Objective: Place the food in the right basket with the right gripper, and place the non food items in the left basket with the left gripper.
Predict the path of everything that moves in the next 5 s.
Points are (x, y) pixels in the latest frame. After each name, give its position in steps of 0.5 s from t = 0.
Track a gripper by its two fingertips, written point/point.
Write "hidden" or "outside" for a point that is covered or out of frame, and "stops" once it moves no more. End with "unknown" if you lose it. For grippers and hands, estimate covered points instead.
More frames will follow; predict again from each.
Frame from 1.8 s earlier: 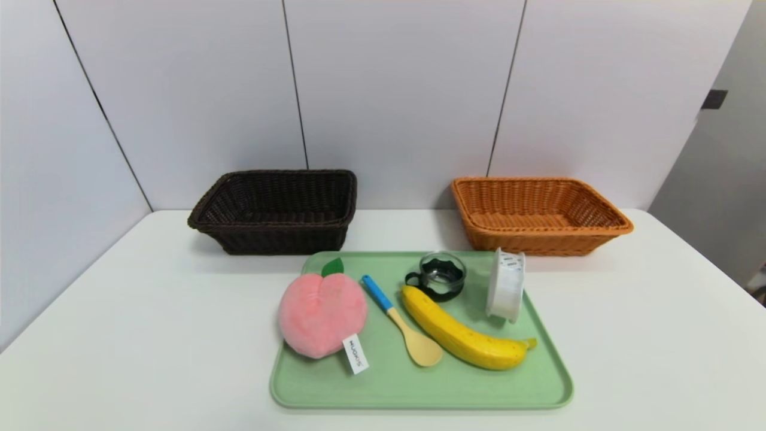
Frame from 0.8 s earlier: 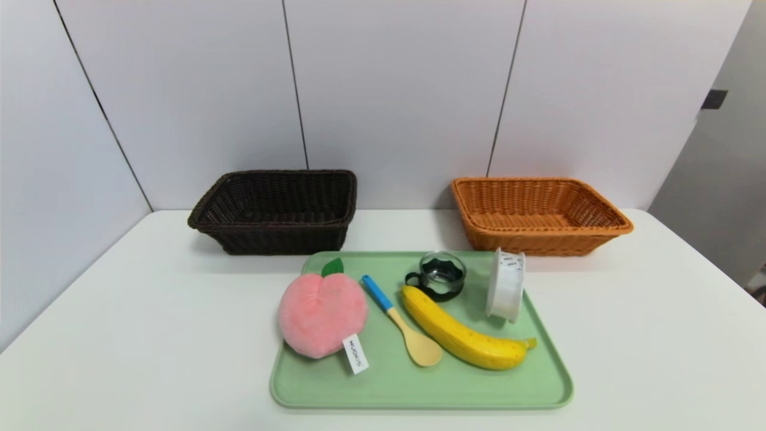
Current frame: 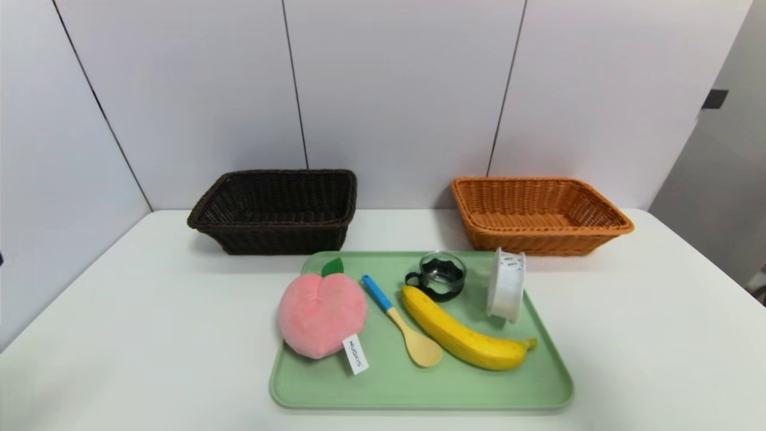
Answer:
robot's left gripper: outside outside/(80, 198) (54, 250)/(130, 249) (100, 253)/(169, 246) (116, 277)/(185, 269) (118, 282)/(187, 275) (117, 289)/(186, 282) (117, 291)/(186, 284) stops
robot's right gripper: outside (606, 158)/(670, 192) (462, 183)/(533, 229) (357, 226)/(433, 263) (293, 280)/(366, 303) (301, 284)/(365, 312) (310, 289)/(370, 319) (312, 298)/(372, 327) (309, 300)/(368, 330) (304, 288)/(361, 320) (297, 298)/(356, 329)

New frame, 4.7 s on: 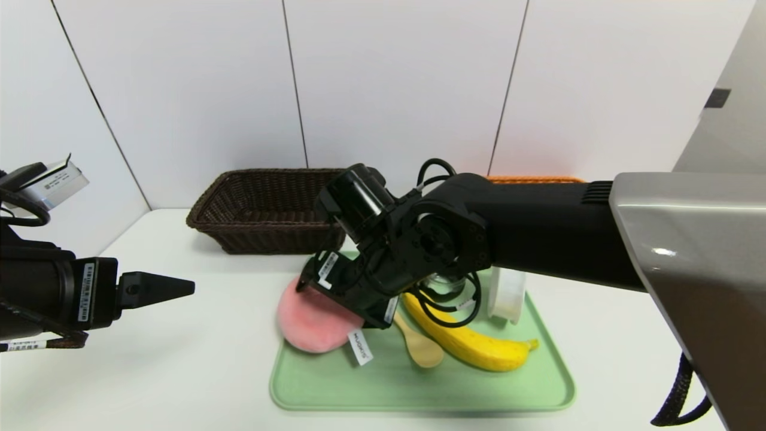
pink plush peach: (321, 311) (318, 317) (316, 318) (318, 309) (336, 265) (393, 185) (441, 180) (490, 176) (517, 180) (512, 197) (504, 199)
robot's left gripper: (123, 291)/(190, 285) (123, 292)/(190, 285) (123, 293)/(191, 286) (123, 297)/(190, 290) (114, 287)/(181, 279) (100, 280)/(171, 271) (107, 273)/(176, 266) (122, 274)/(186, 269) (131, 271)/(194, 267) (141, 263)/(202, 257) (147, 257)/(206, 250)
robot's right gripper: (302, 291)/(359, 323) (297, 300)/(356, 331) (313, 311)/(341, 325) (315, 301)/(338, 313) (325, 263)/(352, 269) (415, 159)/(438, 169) (527, 142)/(546, 154) (529, 158)/(545, 170) (520, 181)/(534, 192) (513, 189)/(534, 205) (507, 181)/(540, 205)

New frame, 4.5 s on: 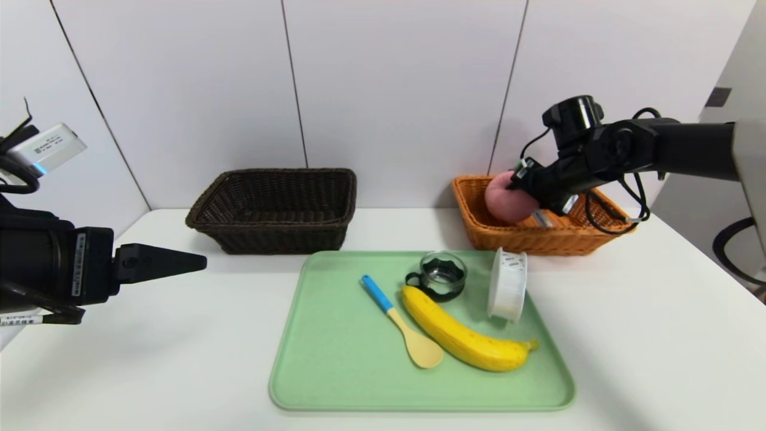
pink plush peach: (512, 196) (505, 199) (497, 201) stops
robot's left gripper: (140, 265)/(201, 259) (147, 257)/(206, 250) (146, 256)/(206, 249) (142, 261)/(201, 254) (143, 265)/(202, 260) (135, 277)/(194, 274) (133, 278)/(192, 275) (133, 278)/(192, 275) (133, 282)/(192, 280) (129, 286)/(188, 285) (126, 286)/(185, 285)
robot's right gripper: (513, 189)/(533, 204) (507, 183)/(539, 206) (508, 163)/(552, 188) (516, 169)/(573, 192) (517, 229)/(588, 248) (498, 250)/(570, 265) (485, 265)/(554, 277) (479, 284)/(545, 292) (482, 285)/(547, 293) (495, 286)/(537, 291) (506, 287)/(527, 289)

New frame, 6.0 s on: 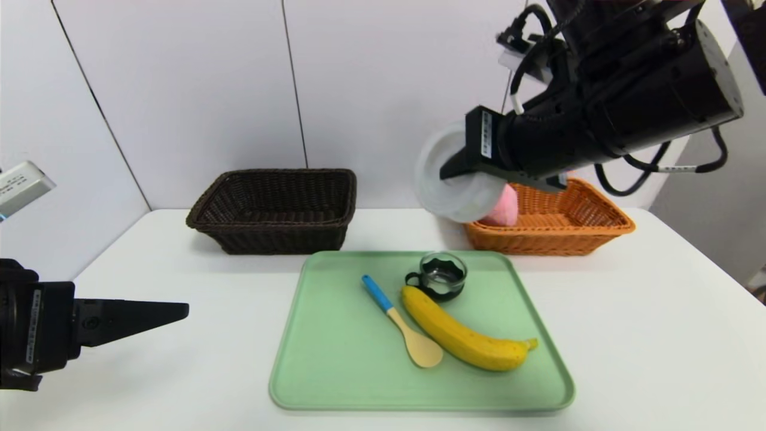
white plastic spool: (461, 172) (376, 116) (326, 131) (314, 175) (306, 196) (269, 209) (264, 219) stops
robot's left gripper: (123, 306)/(183, 306) (114, 308)/(175, 309) (113, 306)/(175, 309) (123, 308)/(184, 314) (132, 308)/(191, 316) (148, 281)/(206, 281) (185, 240)/(240, 237) (186, 221)/(244, 215) (195, 194)/(253, 187) (226, 228)/(293, 222) (274, 236)/(345, 248)
robot's right gripper: (445, 175)/(466, 181) (360, 106)/(379, 115) (316, 131)/(334, 137) (303, 176)/(318, 178) (302, 195)/(324, 196) (299, 172)/(336, 172) (320, 106)/(370, 116) (368, 71)/(424, 78) (420, 91)/(480, 94) (495, 117)/(560, 136) (570, 167)/(640, 196)

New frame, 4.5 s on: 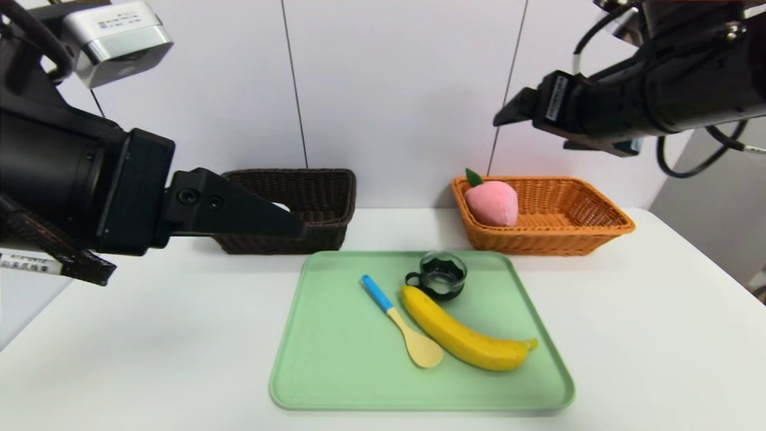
robot's left gripper: (230, 228)/(298, 223) (276, 238)/(348, 251) (313, 254)/(386, 273) (374, 249)/(455, 269) (401, 246)/(476, 262) (402, 248)/(464, 266) (394, 242)/(452, 258) (396, 247)/(451, 262) (394, 250)/(447, 264) (395, 254)/(447, 268) (402, 256)/(442, 267)
robot's right gripper: (502, 122)/(567, 143) (574, 169)/(645, 198) (631, 203)/(709, 209) (643, 191)/(720, 198) (659, 188)/(740, 202) (667, 208)/(747, 224) (673, 231)/(754, 247) (678, 236)/(759, 252) (681, 244)/(763, 260) stops

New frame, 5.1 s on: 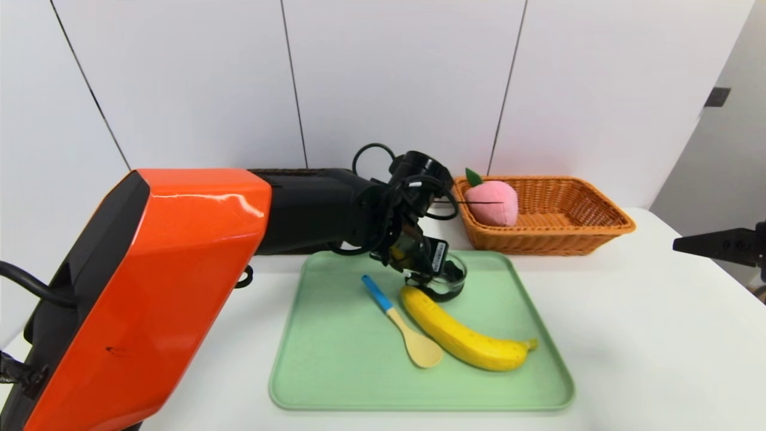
glass cup with black handle: (440, 277) (442, 269) (443, 261) (444, 238) (392, 188) (299, 135) (270, 171) (269, 198) stops
robot's left gripper: (407, 255)/(438, 264) (422, 259)/(424, 260) (422, 252)/(425, 253) (424, 232)/(426, 233) (388, 161)/(391, 161) (273, 129)/(276, 128) (251, 171)/(253, 171) (255, 195)/(257, 195) (243, 196)/(265, 192) (206, 162)/(247, 152) (143, 202)/(201, 189)
robot's right gripper: (679, 248)/(761, 263) (681, 249)/(763, 264) (681, 251)/(763, 266) (682, 254)/(763, 269) (678, 243)/(757, 260) (672, 243)/(751, 261) (672, 245)/(752, 267) (673, 245)/(754, 267) (674, 245)/(754, 267) (664, 173)/(738, 196) (547, 182)/(616, 191)

